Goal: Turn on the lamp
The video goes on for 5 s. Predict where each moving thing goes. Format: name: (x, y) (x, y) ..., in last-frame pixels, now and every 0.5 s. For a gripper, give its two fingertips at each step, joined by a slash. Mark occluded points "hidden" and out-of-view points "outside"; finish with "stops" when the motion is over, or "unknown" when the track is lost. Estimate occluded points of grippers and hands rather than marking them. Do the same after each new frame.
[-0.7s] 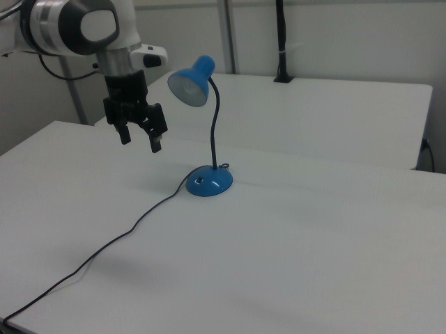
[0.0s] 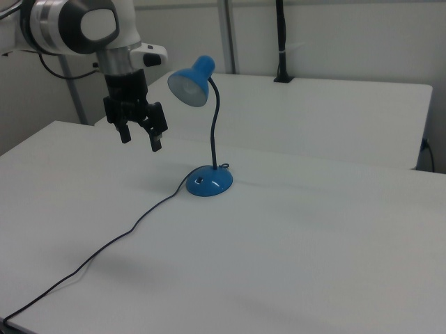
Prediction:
black robot gripper: (126, 141)/(157, 150) (146, 149)/(168, 155) (167, 157)/(179, 160) (187, 165)/(190, 165) (194, 176)/(197, 176) (197, 180)/(200, 180) (198, 177)/(201, 177) (198, 174)/(201, 174) (199, 175)/(201, 175) (199, 180)/(201, 180) (194, 179)/(197, 179)

